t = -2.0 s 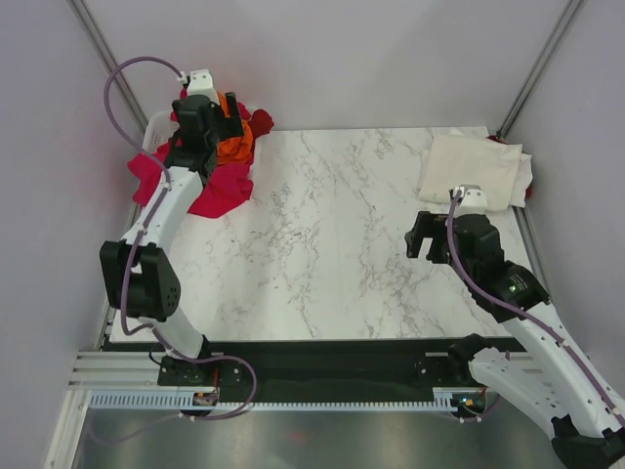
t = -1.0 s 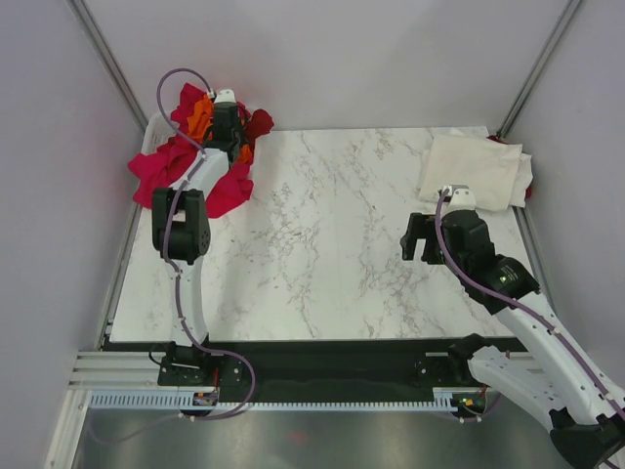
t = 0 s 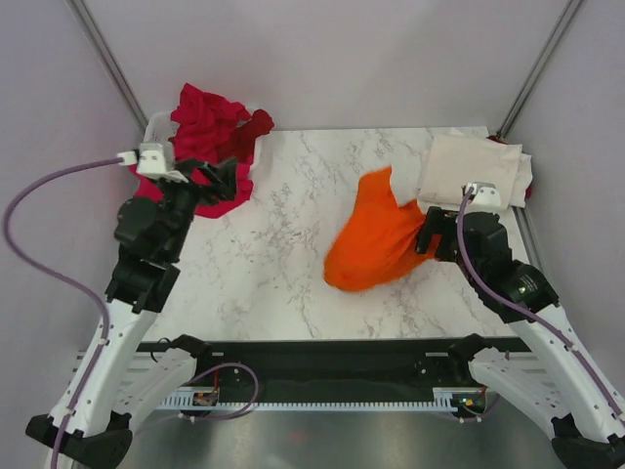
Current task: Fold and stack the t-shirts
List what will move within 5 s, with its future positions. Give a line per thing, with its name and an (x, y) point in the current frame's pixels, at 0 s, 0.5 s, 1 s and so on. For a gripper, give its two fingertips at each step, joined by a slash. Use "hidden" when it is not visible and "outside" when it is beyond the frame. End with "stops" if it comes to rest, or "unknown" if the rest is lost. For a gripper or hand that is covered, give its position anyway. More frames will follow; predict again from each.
orange t-shirt: (376, 237) (388, 256) (400, 274) (398, 265) (371, 187) (352, 200) (348, 214) stops
robot's left gripper: (197, 155)/(235, 155) (254, 220)/(284, 222) (312, 251)/(339, 253) (350, 256)/(353, 256) (322, 184)/(322, 184) (257, 236)/(284, 239) (258, 252)/(288, 252) (269, 250)/(290, 247) (285, 260)/(292, 259) (280, 243)/(291, 243) (267, 258)/(287, 257)
robot's right gripper: (417, 231)/(454, 234) (411, 243)/(445, 250) (395, 250)/(429, 256) (408, 258)/(410, 258) (427, 169)/(427, 169) (421, 247)/(454, 258) (417, 240)/(450, 251) (411, 248)/(443, 257) stops

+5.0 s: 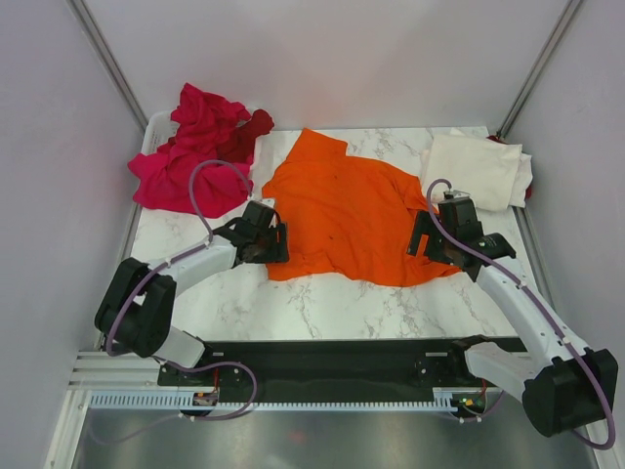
robot's left gripper: (267, 258)/(288, 257) (266, 264)/(281, 264) (275, 265)/(275, 265) (275, 225)/(275, 225) (274, 267)/(274, 267) (273, 266)/(273, 266) (274, 266)/(274, 266) (274, 266)/(274, 266) (274, 267)/(274, 267) (274, 267)/(274, 267) (265, 254)/(265, 254)
robot's right gripper: (409, 247)/(442, 255) (409, 247)/(441, 255) (409, 248)/(441, 255) (409, 246)/(441, 254) (414, 264)/(443, 279) (451, 261)/(469, 282) (449, 269)/(461, 287) (451, 265)/(462, 283) (453, 254)/(462, 270) (452, 263)/(455, 269) (466, 237)/(466, 237)

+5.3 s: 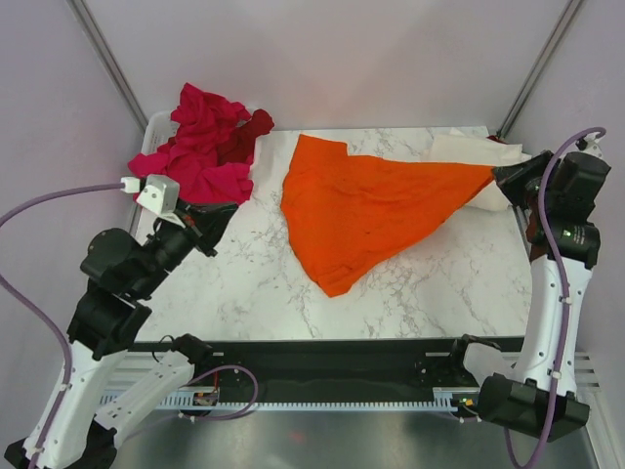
orange t-shirt: (363, 204) (366, 211) (367, 214) (367, 214) (366, 215) (367, 214) (368, 210) (370, 224) (355, 263) (354, 272) (365, 260)
robot's left gripper: (239, 202)/(239, 202) (285, 269)/(305, 278) (323, 283)/(341, 288) (341, 284)/(355, 286) (350, 291)/(356, 292) (352, 296)/(352, 296) (341, 257)/(341, 257) (259, 214)/(259, 214) (168, 193)/(168, 193) (260, 126)/(260, 126) (259, 139)/(284, 141)
robot's right gripper: (496, 170)/(496, 170) (472, 220)/(472, 220) (467, 219)/(467, 219) (463, 218)/(463, 218) (462, 219)/(462, 219) (462, 219)/(462, 219) (463, 203)/(463, 203) (482, 186)/(482, 186) (564, 187)/(564, 187) (466, 155)/(466, 155) (428, 159)/(456, 172)

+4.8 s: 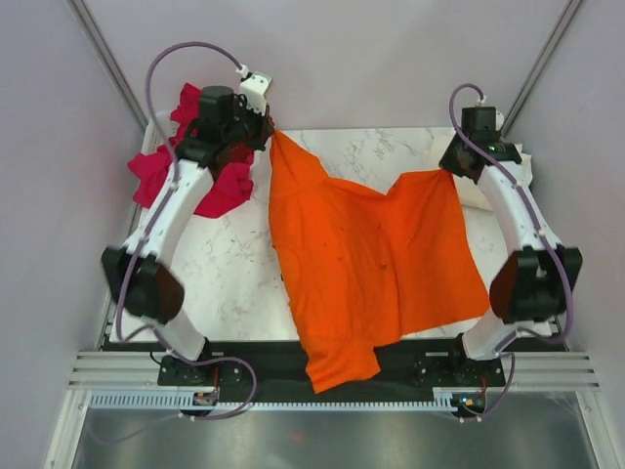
orange t-shirt: (369, 258) (363, 261) (363, 261) (357, 252) (348, 237) stops
robot's left gripper: (272, 128)/(273, 129) (277, 139)/(304, 145) (286, 215)/(310, 217) (282, 191)/(307, 192) (278, 171)/(304, 173) (261, 181)/(288, 183) (244, 241)/(253, 238) (252, 244)/(258, 241) (264, 228)/(264, 228) (230, 242)/(262, 242) (250, 253)/(275, 250)
robot's right gripper: (446, 166)/(446, 166) (439, 159)/(469, 174) (396, 201)/(424, 211) (393, 206)/(421, 215) (393, 207)/(421, 215) (380, 215)/(409, 221) (383, 231)/(412, 236) (383, 235)/(412, 239) stops

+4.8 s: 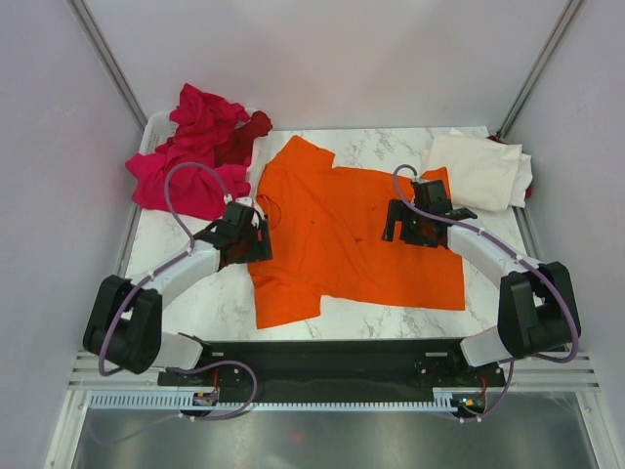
robot's left gripper: (244, 256)/(270, 253) (271, 247)/(291, 245) (256, 266)/(279, 260) (247, 253)/(276, 244) (258, 312)/(288, 306) (254, 332)/(284, 325) (271, 330)/(271, 330) (277, 321)/(277, 321) (284, 317)/(284, 317) stops
robot's right gripper: (383, 238)/(412, 242) (382, 239)/(411, 244) (381, 240)/(410, 244) (381, 241)/(409, 246) (381, 241)/(409, 245) (382, 244)/(411, 247) (402, 239)/(433, 247) (441, 259)/(463, 281) (453, 284)/(466, 304) (454, 292)/(458, 296) (444, 277)/(459, 296)

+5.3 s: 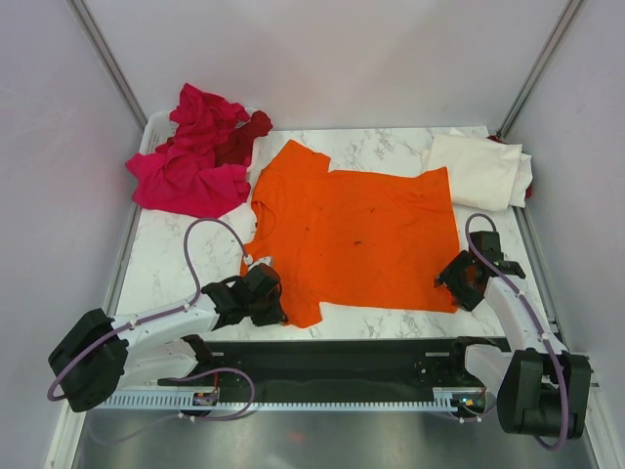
orange t-shirt: (348, 239) (348, 239) (348, 239) (348, 239) (348, 239) (348, 239) (347, 241) (348, 237) (350, 228) (350, 219) (350, 217)
robot's left gripper: (285, 319)/(285, 319) (286, 317)/(286, 317) (287, 317)/(287, 317) (286, 318)/(286, 318) (287, 318)/(287, 318) (290, 313)/(290, 313) (271, 321)/(271, 321) (272, 312)/(272, 312) (277, 257)/(277, 257) (277, 223)/(277, 223) (283, 206)/(283, 206)
robot's right gripper: (435, 285)/(452, 301) (445, 267)/(463, 282) (436, 298)/(449, 310) (445, 301)/(454, 313) (451, 305)/(451, 305) (449, 295)/(449, 295) (448, 298)/(448, 298) (448, 281)/(448, 281) (452, 239)/(452, 239) stops

